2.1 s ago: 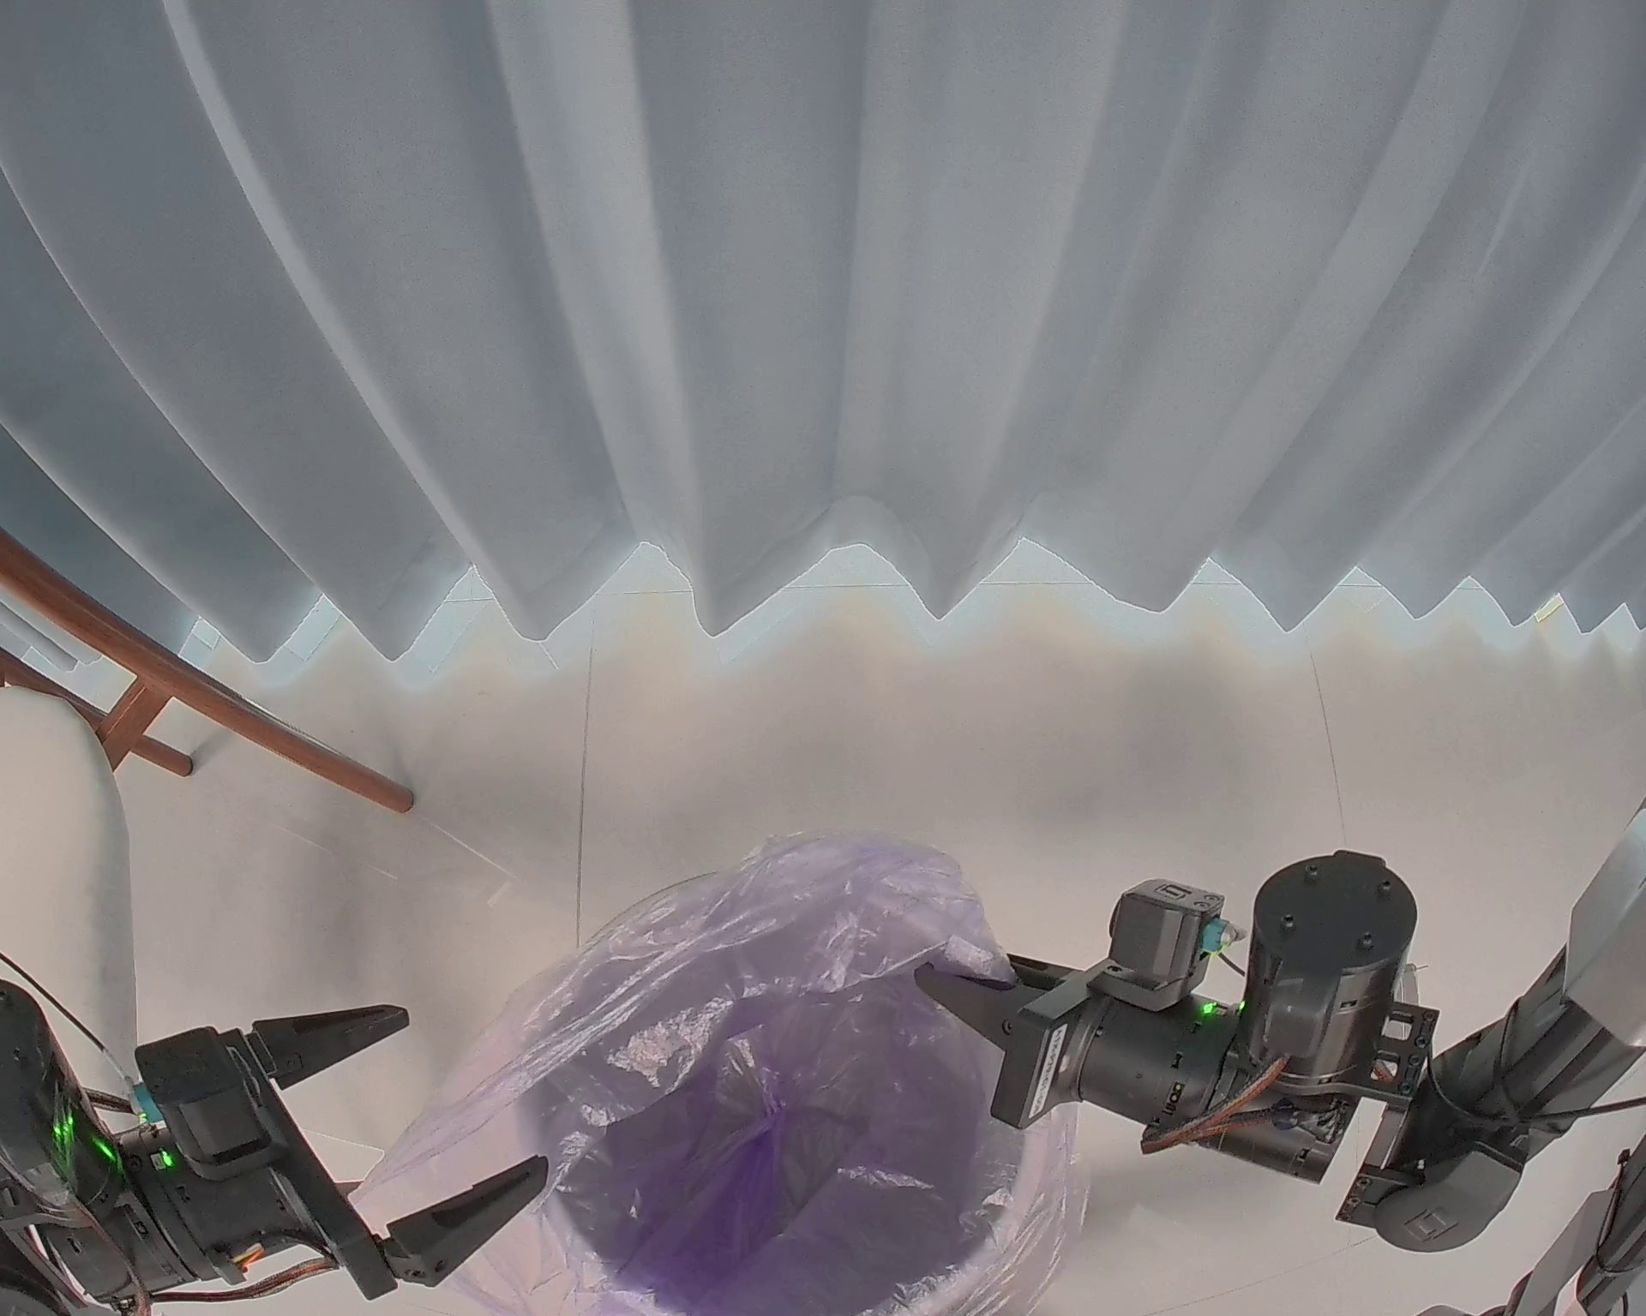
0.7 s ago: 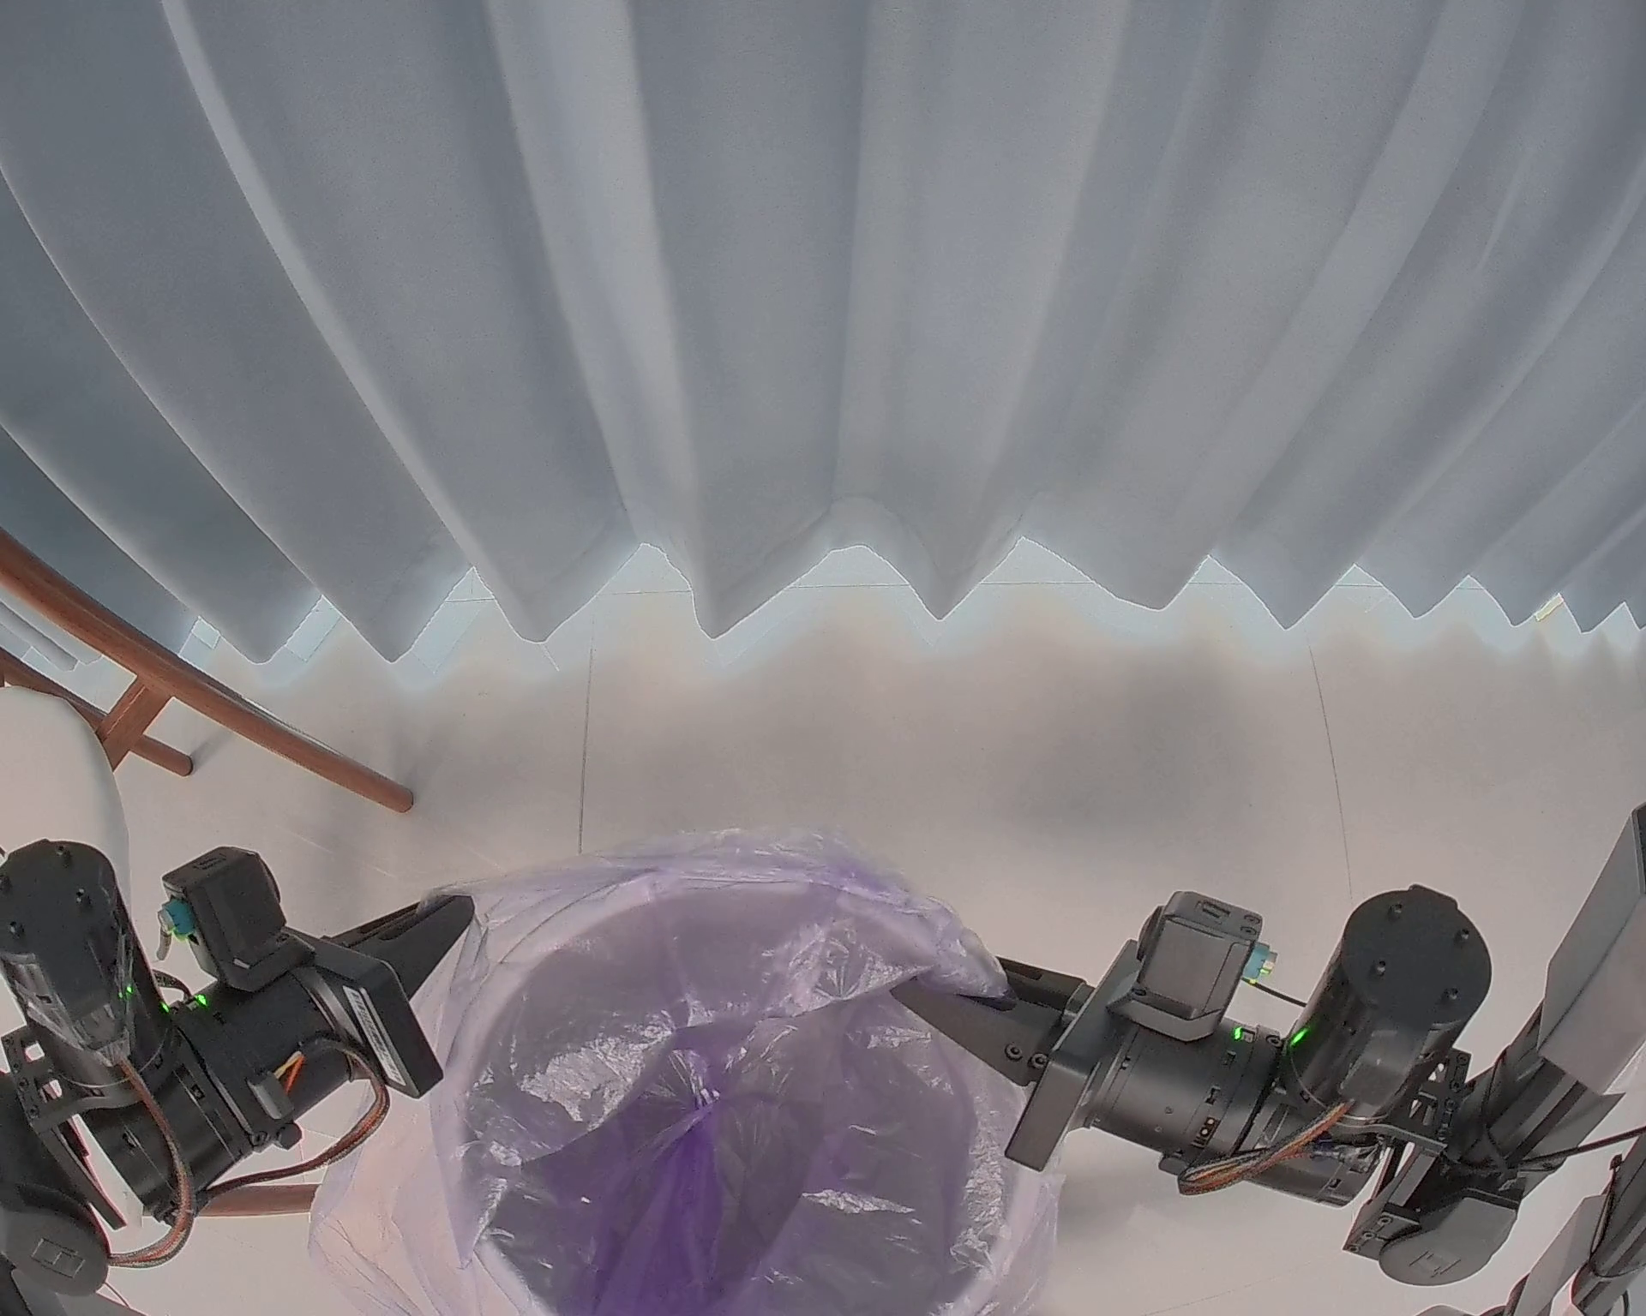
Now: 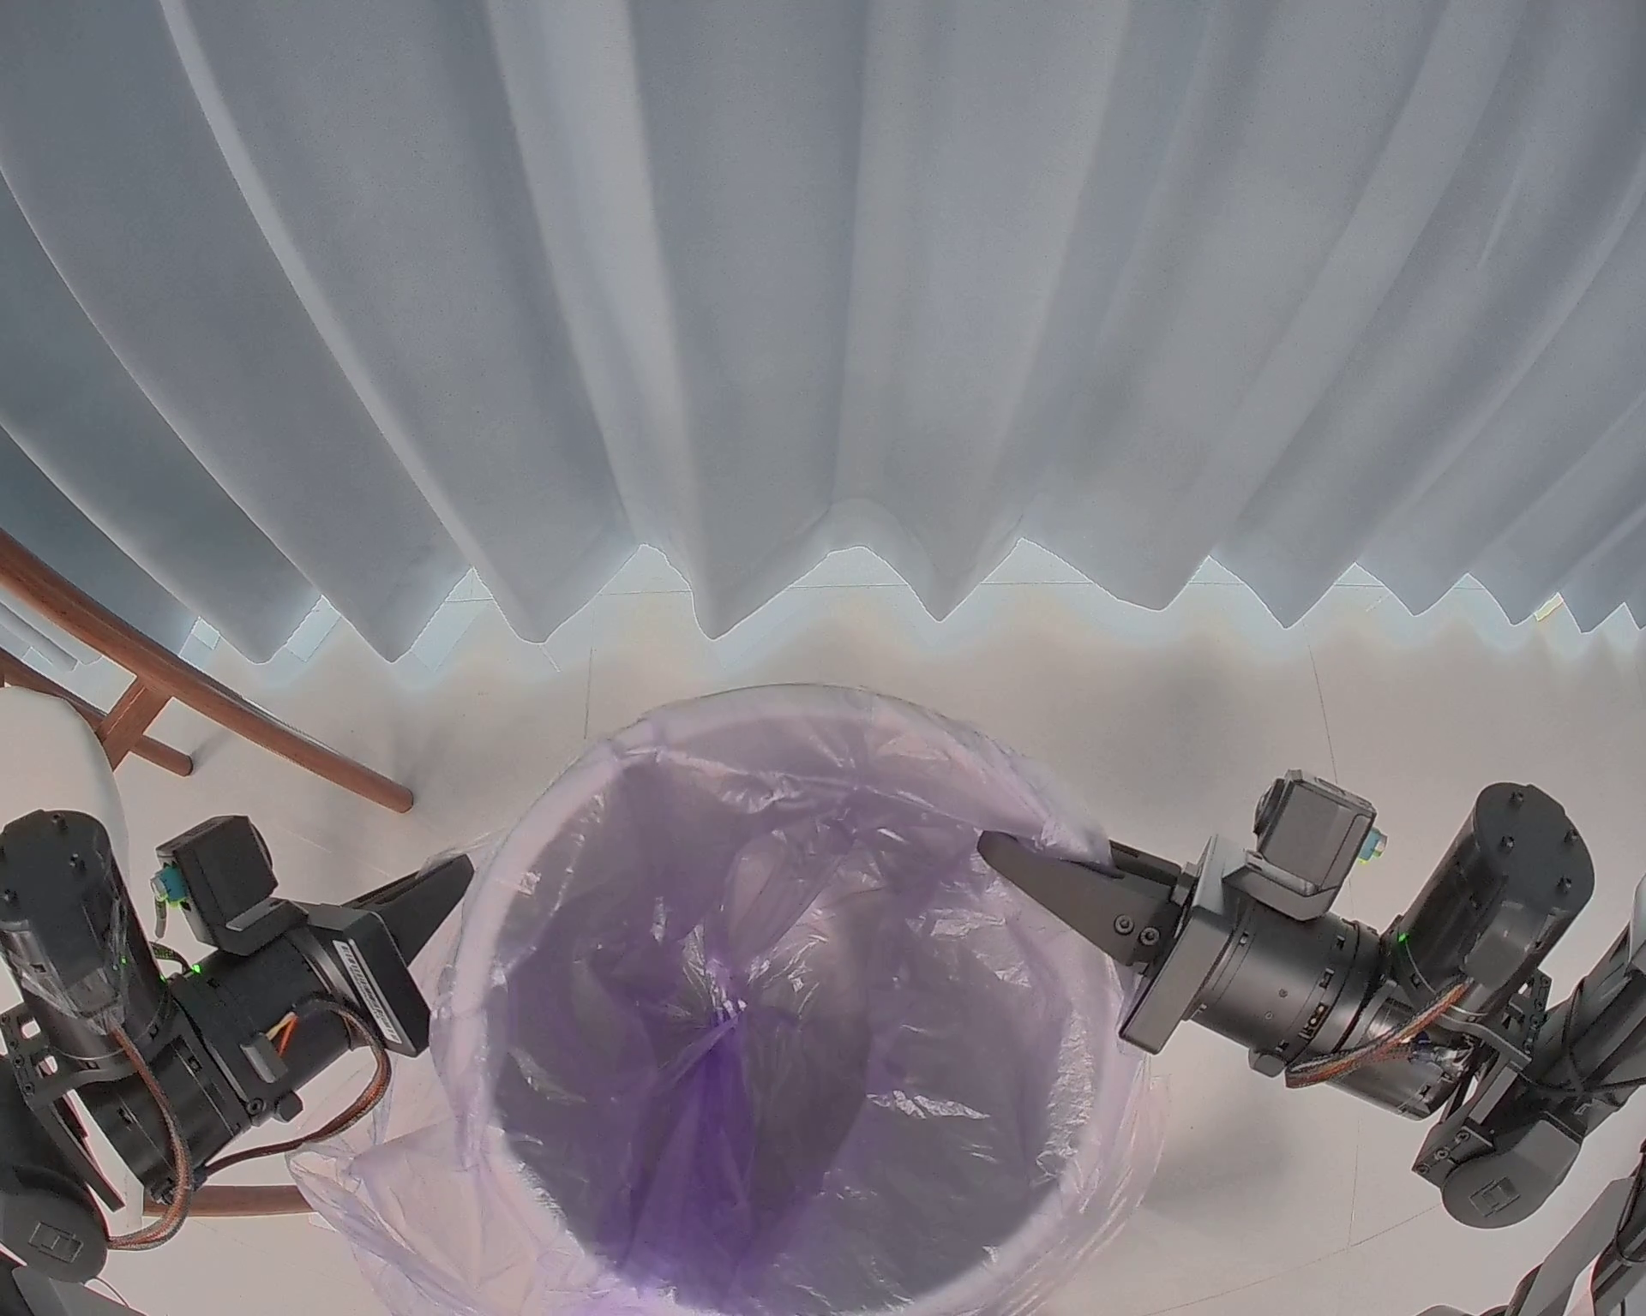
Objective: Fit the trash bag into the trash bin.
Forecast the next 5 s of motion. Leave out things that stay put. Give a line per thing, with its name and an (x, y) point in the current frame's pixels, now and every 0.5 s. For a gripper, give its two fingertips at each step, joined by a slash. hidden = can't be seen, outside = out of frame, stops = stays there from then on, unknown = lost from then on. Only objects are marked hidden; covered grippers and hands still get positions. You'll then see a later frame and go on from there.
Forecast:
white round trash bin: (787, 1023) (826, 884) (868, 785) (861, 792) (862, 778) (862, 736) (880, 653) (829, 618) (811, 661) (832, 699) (849, 740)
translucent purple trash bag: (754, 1044) (787, 928) (818, 819) (806, 825) (809, 807) (829, 745) (856, 656) (810, 625) (805, 665) (836, 699) (852, 742)
robot's left gripper: (461, 869)/(467, 869) (387, 825)/(508, 809) (385, 799)/(491, 772) (452, 924)/(575, 924) (470, 938)/(596, 928) (463, 930)/(587, 914) (429, 878)/(546, 857) (508, 958)/(626, 991) (512, 912)/(632, 907) (362, 834)/(504, 833) (180, 974)/(302, 1070)
robot's right gripper: (996, 844)/(1007, 837) (1044, 713)/(1056, 711) (1058, 678)/(1071, 682) (1053, 681)/(1065, 684) (1056, 667)/(1068, 670) (1068, 634)/(1075, 645) (1093, 568)/(1099, 583) (1032, 563)/(1042, 578) (964, 620)/(978, 630) (1029, 631)/(1045, 635) (1027, 673)/(1043, 676)

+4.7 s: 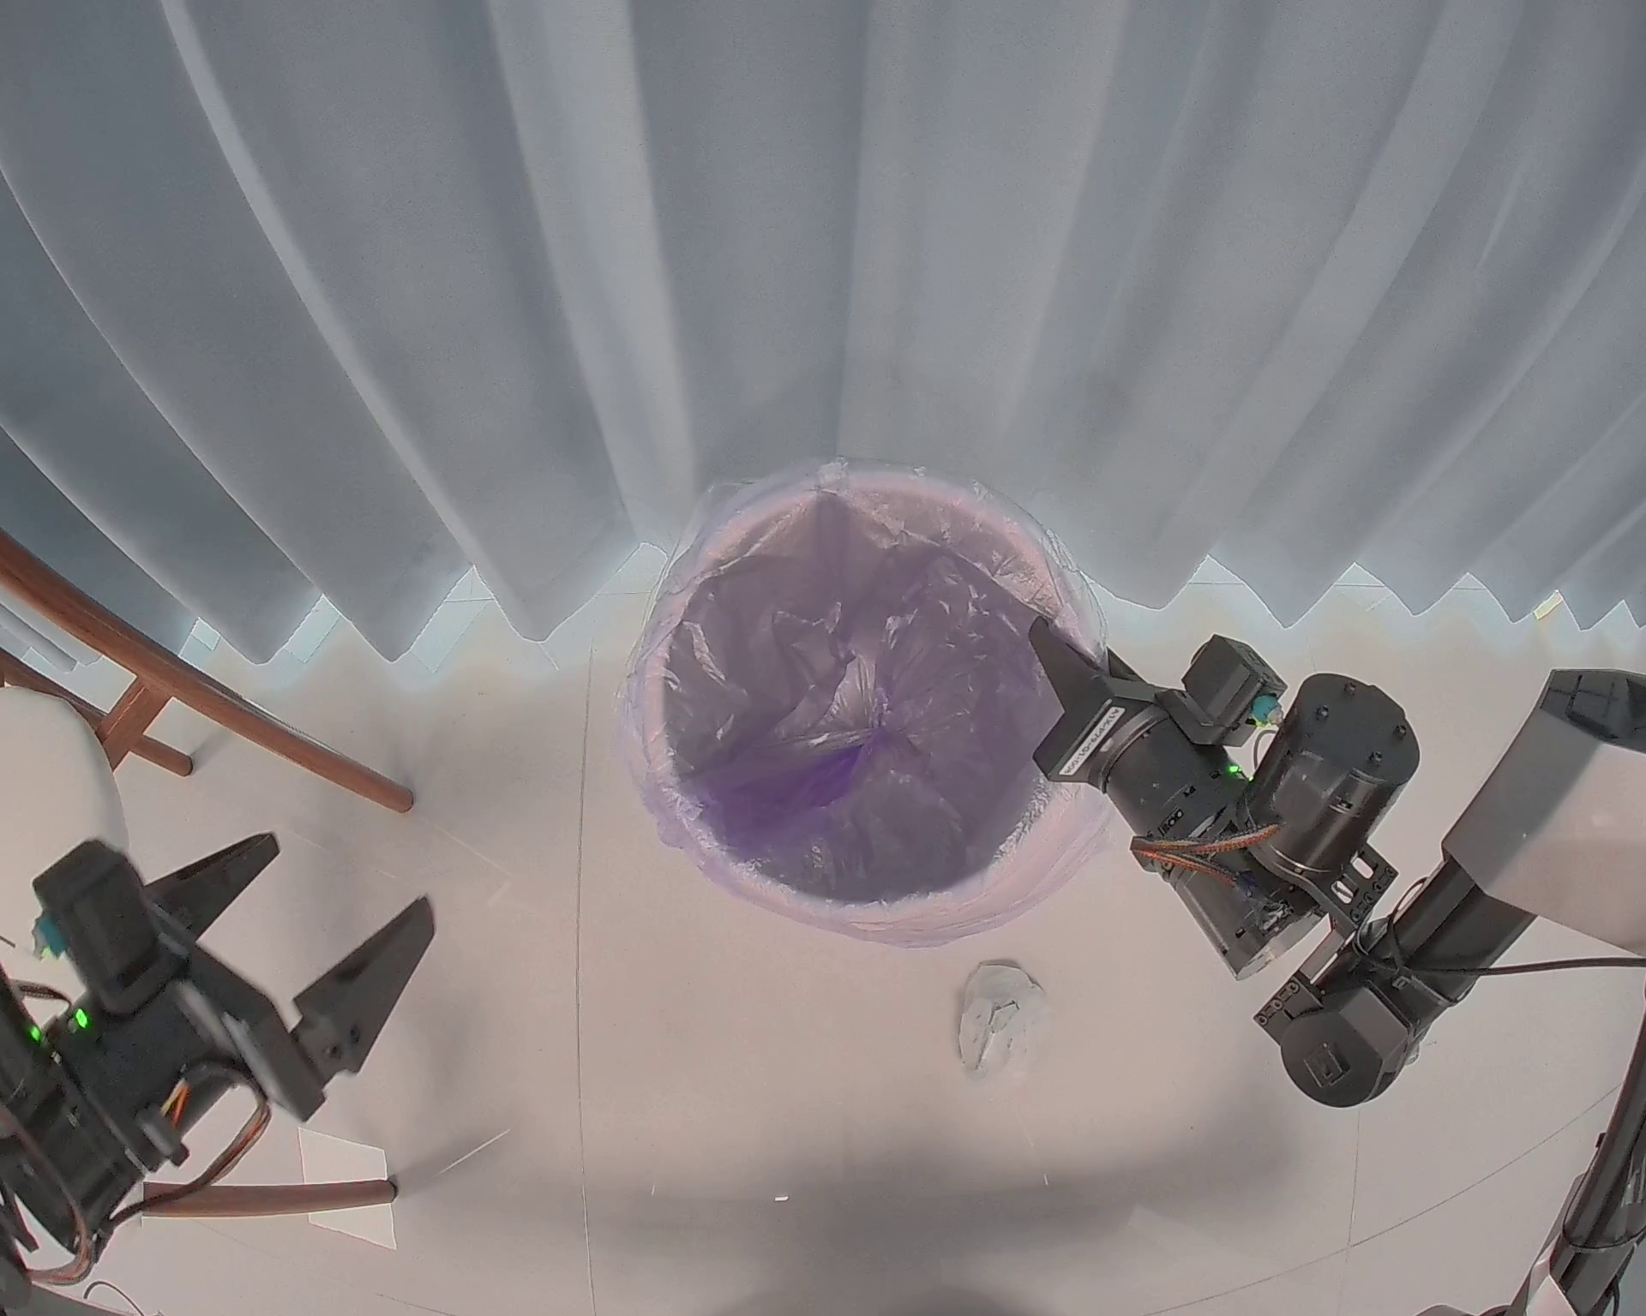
white round trash bin: (856, 702) (844, 766) (766, 900) (764, 946) (751, 953) (730, 931) stops
translucent purple trash bag: (862, 702) (846, 769) (769, 902) (766, 946) (752, 953) (734, 930) (736, 928) stops
robot's left gripper: (270, 851)/(418, 922) (174, 1077)/(290, 1175) (102, 1131)/(207, 1196) (65, 1120)/(167, 1155) (75, 1110)/(190, 1164) stops
robot's right gripper: (1043, 633)/(1059, 637) (1014, 698)/(1030, 701) (919, 825)/(934, 826) (903, 878)/(917, 878) (882, 882)/(896, 883) (846, 877)/(924, 875) (850, 867)/(949, 869) (902, 875)/(994, 883) (930, 826)/(978, 885) (913, 833)/(923, 928) (1003, 797)/(989, 917)

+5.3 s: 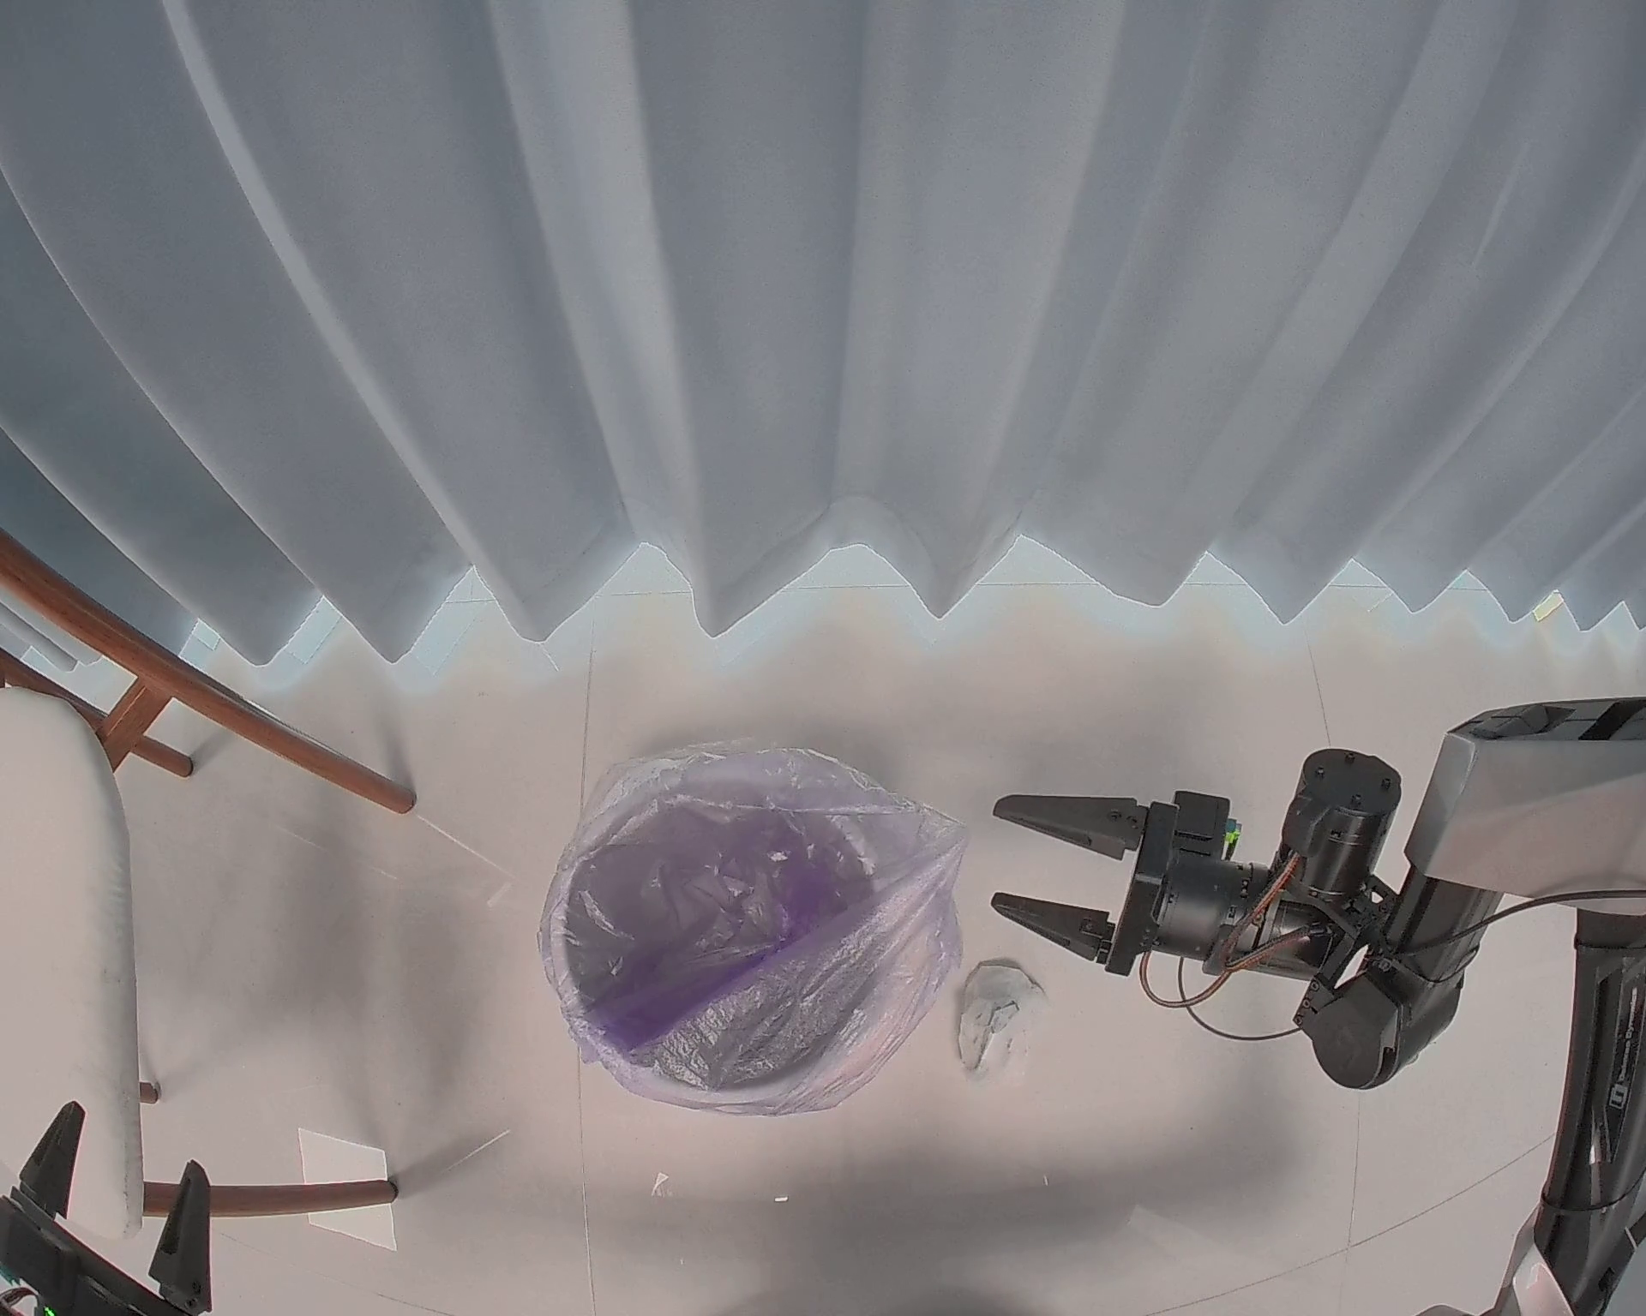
white round trash bin: (725, 936) (725, 936) (725, 936) (722, 936) (718, 936) (652, 938) (549, 940) (556, 941) (588, 934) (610, 901) (631, 868)
translucent purple trash bag: (746, 928) (746, 930) (736, 936) (732, 936) (729, 936) (662, 938) (559, 940) (566, 942) (598, 936) (618, 902) (639, 868)
crumpled white trash bundle: (1000, 1018) (1000, 1018) (1000, 1018) (998, 1017) (996, 1016) (942, 1021) (858, 1029) (863, 1032) (888, 1027) (904, 995) (920, 963)
robot's right gripper: (1002, 820)/(1003, 907) (994, 777)/(1065, 811) (915, 832)/(1005, 840) (931, 801)/(1016, 820) (976, 780)/(1040, 837) (1019, 812)/(1123, 808) (946, 869)/(1053, 855) (871, 968)/(976, 944) (840, 1008)/(947, 985) (824, 985)/(933, 971) (823, 940)/(930, 940)

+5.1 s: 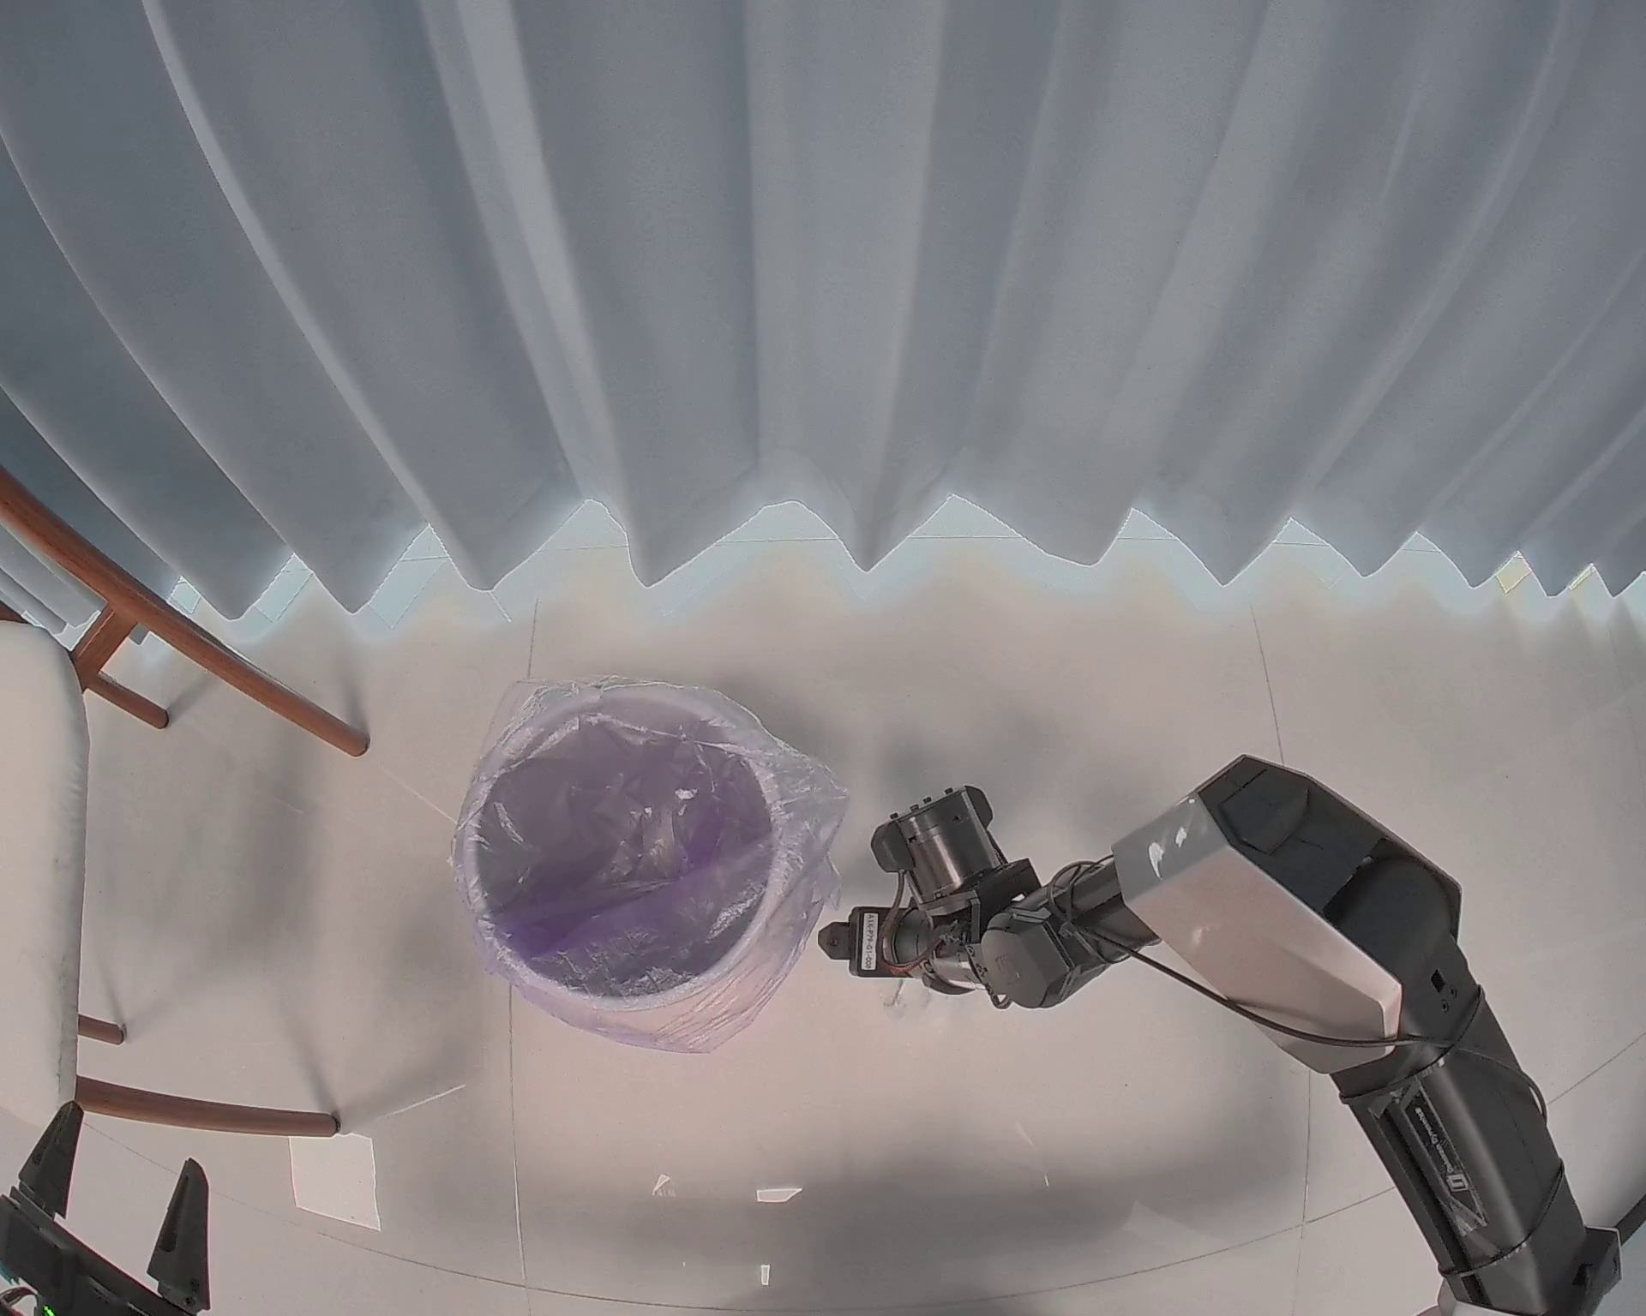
white round trash bin: (635, 861) (633, 834) (633, 822) (633, 811) (633, 792) (633, 774) stops
translucent purple trash bag: (643, 861) (643, 834) (643, 822) (643, 811) (643, 792) (643, 774) stops
crumpled white trash bundle: (923, 956) (920, 956) (918, 956) (921, 948) (926, 934) (931, 920) (957, 905) (887, 609) (731, 554) (663, 663) (655, 736)
robot's right gripper: (831, 941)/(938, 942) (850, 947)/(957, 948) (890, 965)/(999, 963) (877, 947)/(985, 947) (867, 926)/(973, 929) (924, 944)/(932, 945) (957, 917)/(965, 918) (879, 649)/(890, 652) (723, 589)/(734, 593) (658, 742)/(668, 743) (602, 737)/(693, 754)

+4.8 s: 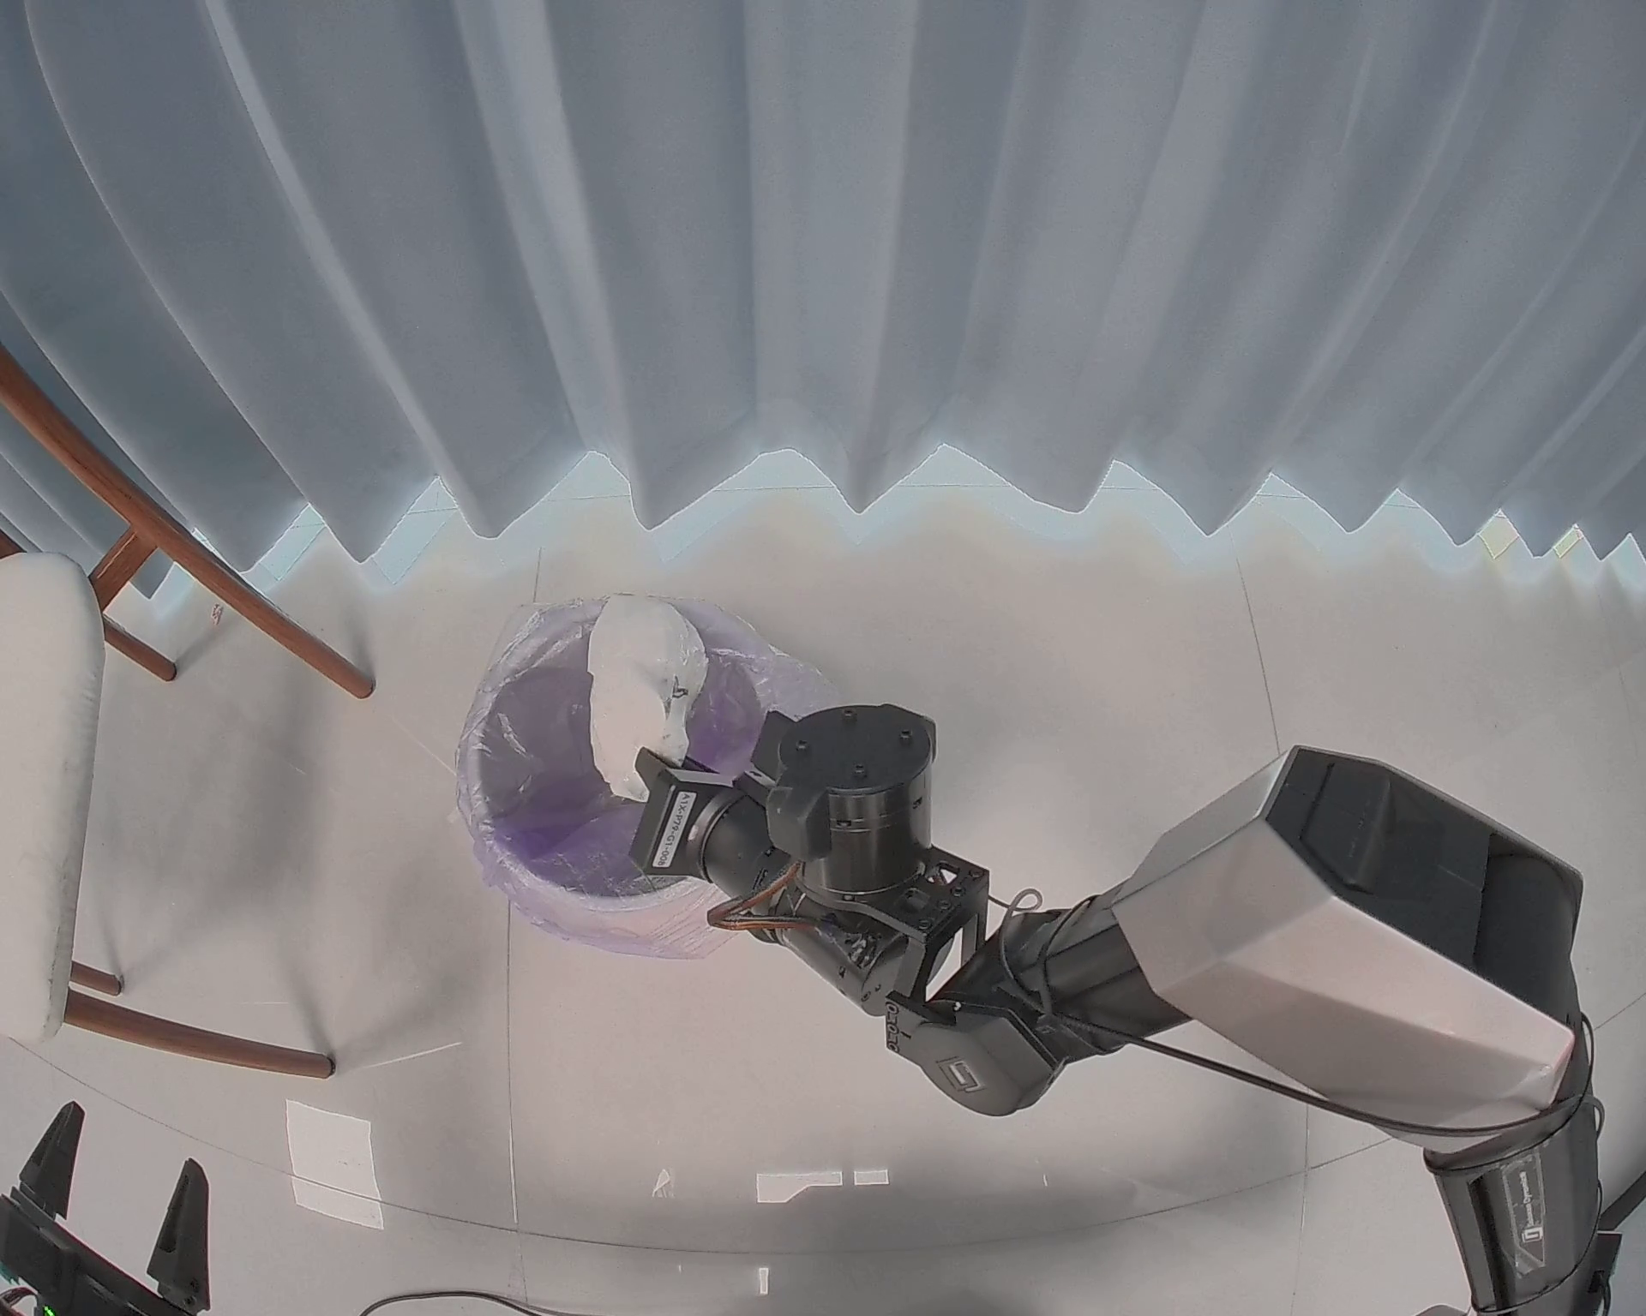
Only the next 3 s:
crumpled white trash bundle: (646, 697) (669, 794) stops
robot's right gripper: (648, 761)/(662, 763) (589, 691)/(717, 721) (857, 577)/(1005, 598) (1390, 671)/(1486, 681) (1576, 977)/outside (1565, 1083)/(1644, 1045) (1569, 1082)/outside

